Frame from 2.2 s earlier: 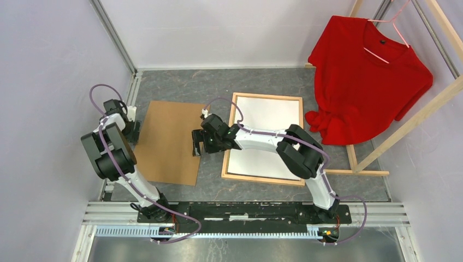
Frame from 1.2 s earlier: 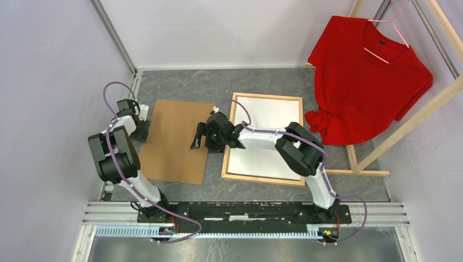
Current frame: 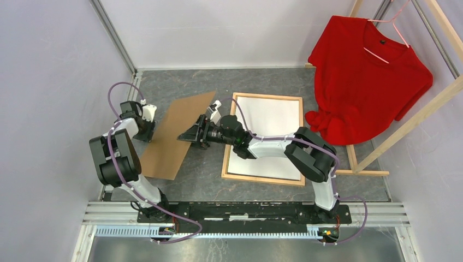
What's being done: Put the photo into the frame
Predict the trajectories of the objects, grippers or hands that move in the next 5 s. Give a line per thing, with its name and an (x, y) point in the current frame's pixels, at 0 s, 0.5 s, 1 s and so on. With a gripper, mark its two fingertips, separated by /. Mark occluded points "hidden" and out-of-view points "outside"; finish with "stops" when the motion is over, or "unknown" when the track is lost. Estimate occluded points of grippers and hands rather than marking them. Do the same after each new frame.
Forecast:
brown backing board: (174, 136) (180, 128) (181, 107) (183, 97) (179, 101) (175, 103) (177, 106) (181, 115) (182, 119) (176, 111) (172, 99)
robot's left gripper: (141, 138)/(151, 141) (139, 139)/(156, 144) (155, 120)/(168, 136) (164, 132)/(170, 153) (165, 124)/(171, 142) (164, 122)/(164, 122) (162, 119)/(162, 119) (165, 124)/(165, 124) (166, 126)/(166, 126) (166, 126)/(166, 126) (149, 87)/(166, 107)
robot's right gripper: (179, 137)/(185, 142) (197, 145)/(197, 145) (194, 118)/(194, 118) (198, 105)/(198, 105) (195, 108)/(195, 108) (190, 108)/(195, 116) (207, 107)/(219, 108) (227, 116)/(235, 96) (215, 139)/(214, 119) (205, 119)/(205, 117) (206, 108)/(206, 108)

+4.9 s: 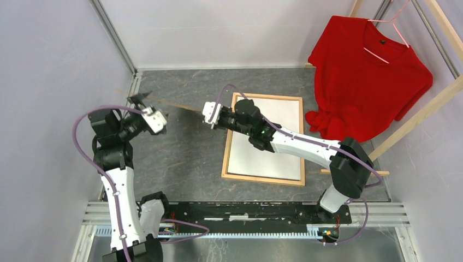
brown backing board: (170, 103) (205, 101) (244, 105) (282, 108) (285, 112) (282, 116) (275, 117) (261, 118) (248, 124) (234, 128) (228, 129)
wooden picture frame: (265, 139) (265, 139) (265, 139) (265, 139) (265, 139) (258, 140) (240, 139) (223, 136) stops
white photo sheet: (265, 138) (265, 138) (265, 138) (265, 138) (265, 138) (258, 140) (240, 138) (223, 135) stops
robot's left gripper: (152, 92)/(167, 113) (149, 83)/(168, 98) (208, 113)/(218, 123) (224, 120)/(233, 125) (227, 122)/(232, 124) (227, 120)/(229, 121) (207, 118)/(209, 119) (187, 123)/(189, 123) (188, 129)/(196, 126) (161, 114)/(172, 108) (169, 124)/(176, 122)
robot's right gripper: (205, 111)/(205, 111) (245, 68)/(245, 68) (295, 62)/(295, 62) (308, 83)/(308, 83) (304, 89)/(304, 89) (302, 90)/(302, 90) (298, 93)/(298, 93) (285, 97)/(285, 97) (272, 97)/(272, 97) (254, 102)/(254, 102) (252, 103)/(252, 103)

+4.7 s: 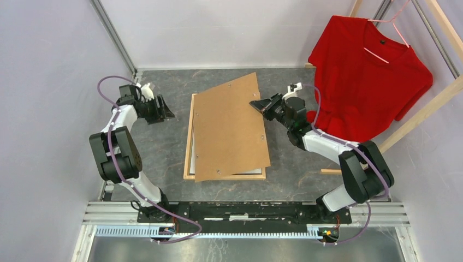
robot's left gripper: (164, 119)/(174, 116) (174, 124)/(180, 123) (182, 128)/(185, 128) (188, 131)/(189, 130) (190, 129)/(190, 129) (190, 129)/(190, 129) (190, 129)/(190, 129) (189, 131)/(189, 131) (179, 127)/(188, 128) (184, 134)/(188, 134) (187, 138)/(189, 138)
robot's right gripper: (251, 102)/(251, 102) (250, 105)/(250, 105) (247, 105)/(247, 105) (246, 105)/(246, 105) (246, 105)/(246, 105) (246, 108)/(248, 109) (233, 108)/(250, 110) (239, 115)/(258, 114) (242, 107)/(261, 105) (214, 133)/(223, 130) (198, 153)/(204, 150)

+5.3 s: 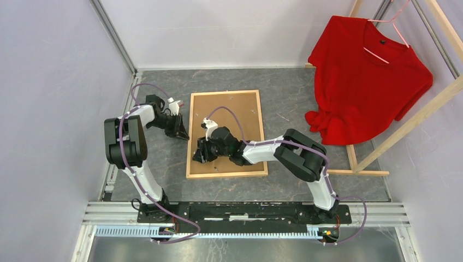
robot's left gripper: (188, 138)/(189, 138) (188, 138)/(189, 138) (188, 138)/(189, 138) (188, 138)/(189, 138) (188, 138)/(189, 138) (187, 138)/(187, 138) (180, 147)/(182, 147) (193, 155)/(194, 156) (182, 143)/(185, 145) (181, 132)/(186, 132) (184, 125)/(186, 124)
robot's right gripper: (193, 158)/(199, 155) (191, 155)/(197, 153) (189, 154)/(195, 152) (188, 153)/(193, 151) (188, 152)/(192, 151) (187, 151)/(195, 149) (249, 110)/(265, 112) (243, 106)/(257, 109) (251, 128)/(266, 132) (218, 100)/(231, 99) (192, 121)/(201, 118)

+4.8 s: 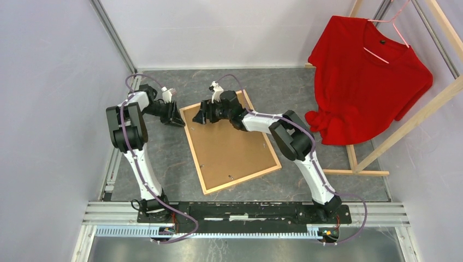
robot's right gripper: (194, 119)/(204, 116) (190, 125)/(198, 121) (185, 130)/(193, 127) (186, 131)/(193, 128) (186, 131)/(192, 128) (188, 134)/(194, 131) (186, 132)/(193, 130) (185, 131)/(191, 129) (184, 131)/(191, 129) (184, 130)/(191, 129) (197, 129)/(207, 128)

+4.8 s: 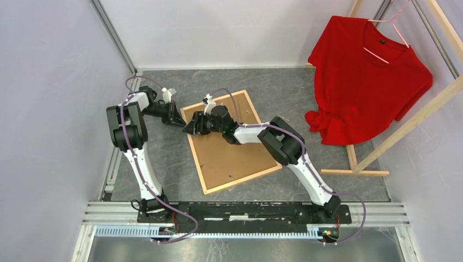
robot's left gripper: (185, 125)/(186, 125) (183, 142)/(185, 143) (197, 154)/(198, 155) (200, 162)/(204, 168) (171, 112)/(177, 116) (175, 118)/(180, 119) (178, 137)/(181, 139) (175, 150)/(179, 152) (182, 145)/(184, 145) stops
robot's right gripper: (184, 130)/(193, 128) (240, 101)/(253, 104) (233, 98)/(246, 100) (227, 98)/(241, 99) (256, 122)/(272, 124) (266, 158)/(281, 161) (263, 141)/(280, 143) (263, 120)/(281, 121) (207, 131)/(219, 126) (184, 138)/(194, 133) (184, 141)/(194, 137)

